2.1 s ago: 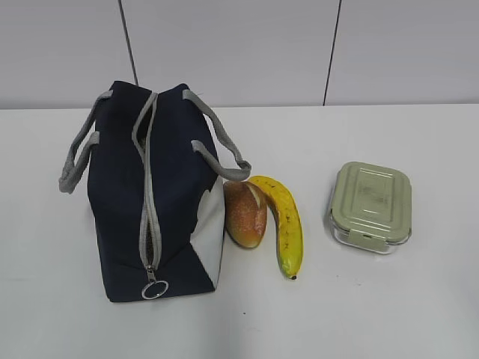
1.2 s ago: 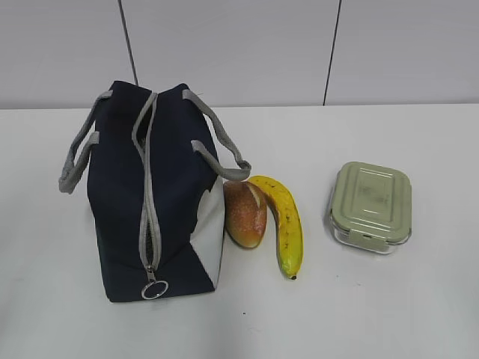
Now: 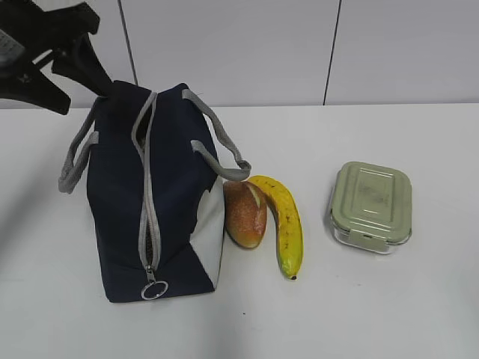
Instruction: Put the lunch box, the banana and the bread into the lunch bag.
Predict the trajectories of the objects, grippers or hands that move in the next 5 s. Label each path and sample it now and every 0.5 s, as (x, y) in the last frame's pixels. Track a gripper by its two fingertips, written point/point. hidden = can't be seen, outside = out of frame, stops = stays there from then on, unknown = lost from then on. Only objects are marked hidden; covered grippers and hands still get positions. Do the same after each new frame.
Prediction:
robot's left gripper: (76, 108)/(110, 95) (101, 139)/(129, 128) (115, 133)/(116, 133) stops
robot's right gripper: outside outside outside outside outside outside (417, 232)/(459, 233) (414, 186)/(445, 203) (401, 192)/(427, 211) (394, 200)/(421, 222) (378, 200)/(401, 224)

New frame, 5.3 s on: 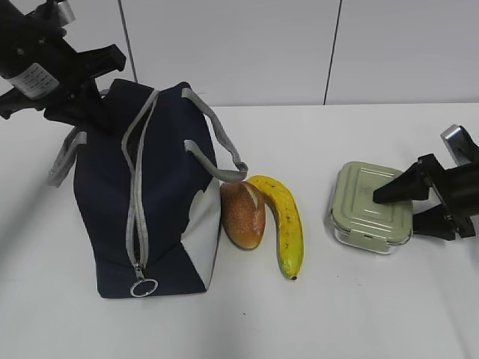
navy lunch bag with grey handles: (148, 190) (148, 190) (153, 187) (161, 182) (164, 183) (166, 184) (166, 185) (166, 187) (165, 187) (163, 184) (160, 184)
lunch box with green lid: (370, 207) (360, 186) (335, 137) (215, 55) (211, 102) (206, 146) (180, 172) (171, 185) (167, 200) (163, 203) (160, 204)
robot's left gripper: (115, 133)/(115, 133) (114, 132)/(114, 132) (123, 129)/(123, 129) (141, 119)/(141, 119) (142, 118)/(142, 118) (142, 118)/(142, 118) (142, 118)/(142, 118) (141, 118)/(141, 118) (141, 119)/(141, 119) (138, 122)/(138, 122) (136, 124)/(136, 124)
robot's right gripper: (374, 205)/(394, 228) (373, 203)/(384, 220) (350, 142)/(359, 160) (237, 44)/(248, 69) (223, 130)/(240, 146) (217, 140)/(237, 155) (179, 162)/(200, 175) (179, 184)/(198, 198) (175, 189)/(197, 204) (183, 156)/(208, 168) (248, 144)/(279, 148)

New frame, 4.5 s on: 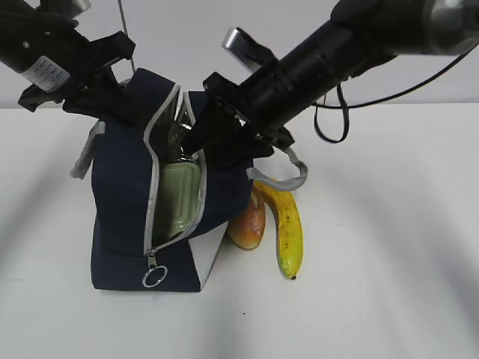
navy lunch bag with grey handles: (162, 184) (160, 184) (158, 185) (156, 185) (154, 186) (153, 186) (153, 186) (153, 186) (153, 186) (155, 187) (157, 187)
lunch box with green lid: (163, 203) (160, 204) (158, 204) (156, 205) (155, 205) (154, 205) (153, 205) (153, 205) (153, 205) (157, 205) (162, 205)
yellow banana: (284, 223) (284, 223) (284, 223) (284, 223) (284, 223) (284, 223) (301, 214) (328, 184) (269, 116) (243, 117) (226, 133)
robot's left gripper: (137, 122)/(137, 122) (136, 124)/(136, 124) (135, 125)/(135, 125) (135, 127)/(135, 127) (134, 128)/(134, 128) stops
robot's right gripper: (184, 153)/(210, 165) (251, 146)/(282, 149) (301, 225)/(333, 224) (274, 237)/(316, 236) (270, 219)/(306, 214) (267, 228)/(300, 222) (277, 225)/(297, 221) (325, 189)/(346, 181) (280, 116)/(303, 114) (201, 107)/(223, 118) (220, 152)/(241, 158)

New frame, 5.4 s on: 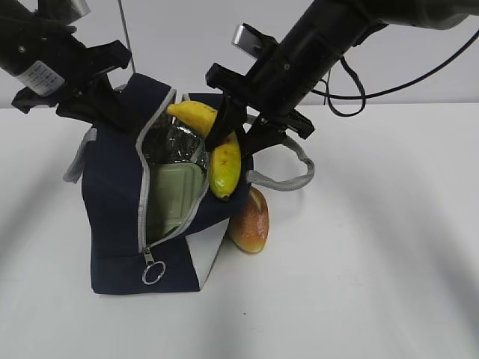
navy lunch bag with grey handles: (159, 188) (158, 188) (158, 188) (157, 187) (154, 186) (152, 186) (151, 187) stops
lunch box with green lid: (165, 205) (164, 205) (162, 205) (160, 205) (155, 206) (153, 206) stops
yellow banana: (214, 145) (202, 143) (191, 140) (179, 149) (168, 169) (164, 169) (163, 168) stops
brown bread roll: (248, 218) (248, 218) (248, 218) (247, 219) (245, 219) (245, 219) (244, 219) (244, 219) (244, 219) (243, 219) (259, 212)
robot's right gripper: (210, 150)/(231, 158) (178, 136)/(199, 150) (172, 124)/(192, 138) (160, 138)/(191, 159) (197, 109)/(231, 119) (255, 117)/(291, 117) (273, 202)/(307, 195) (264, 246)/(296, 238) (241, 227)/(280, 219) (225, 218)/(261, 212) (220, 222)/(248, 218)

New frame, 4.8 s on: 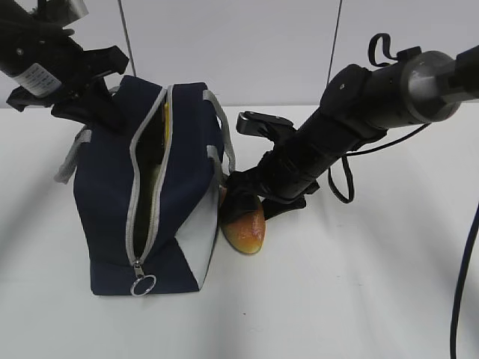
navy lunch bag with grey handles: (148, 187) (148, 187) (148, 187) (148, 187) (149, 187) (151, 188) (152, 188) (150, 188) (150, 188) (153, 186) (206, 173)
brown bread roll: (242, 219) (285, 202) (327, 185) (286, 137) (184, 104) (165, 142) (155, 168) (154, 168) (154, 168) (161, 166) (208, 153)
robot's left gripper: (125, 130)/(125, 130) (125, 131)/(125, 131) (125, 131)/(125, 131) (125, 131)/(125, 131) (125, 131)/(125, 131) (125, 130)/(125, 130) (125, 130)/(125, 130) (125, 130)/(125, 130) (125, 130)/(125, 130) (132, 129)/(132, 129) (201, 118)/(201, 118)
robot's right gripper: (221, 222)/(253, 217) (227, 213)/(251, 210) (301, 189)/(326, 181) (276, 134)/(304, 132) (162, 95)/(191, 115) (151, 130)/(183, 151) (145, 120)/(183, 142) (171, 110)/(208, 121) (190, 133)/(224, 138) (200, 149)/(201, 149) (250, 111)/(250, 111)

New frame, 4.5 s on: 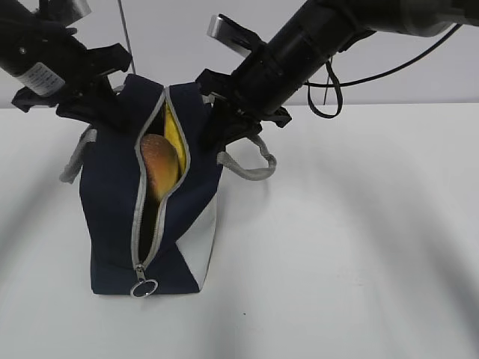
navy lunch bag with grey handles: (151, 186) (204, 174) (257, 162) (264, 170) (267, 172) stops
brown bread roll: (159, 167) (206, 154) (253, 141) hidden hidden hidden hidden hidden hidden hidden hidden
robot's left gripper: (131, 129)/(131, 129) (199, 119)/(199, 119) (226, 111)/(226, 111) (218, 117)/(235, 109) (195, 80)/(228, 68) (170, 108)/(202, 103) (154, 134)/(181, 136) (153, 136)/(179, 139) (153, 136)/(178, 139) (151, 138)/(176, 142) (151, 138)/(175, 142)
robot's right gripper: (200, 149)/(201, 149) (247, 113)/(247, 113) (277, 107)/(277, 107) (270, 117)/(286, 115) (273, 81)/(305, 77) (305, 121)/(336, 110) (310, 273)/(327, 239) (291, 287)/(309, 256) (274, 322)/(285, 282) (262, 316)/(276, 279) (258, 312)/(273, 276)

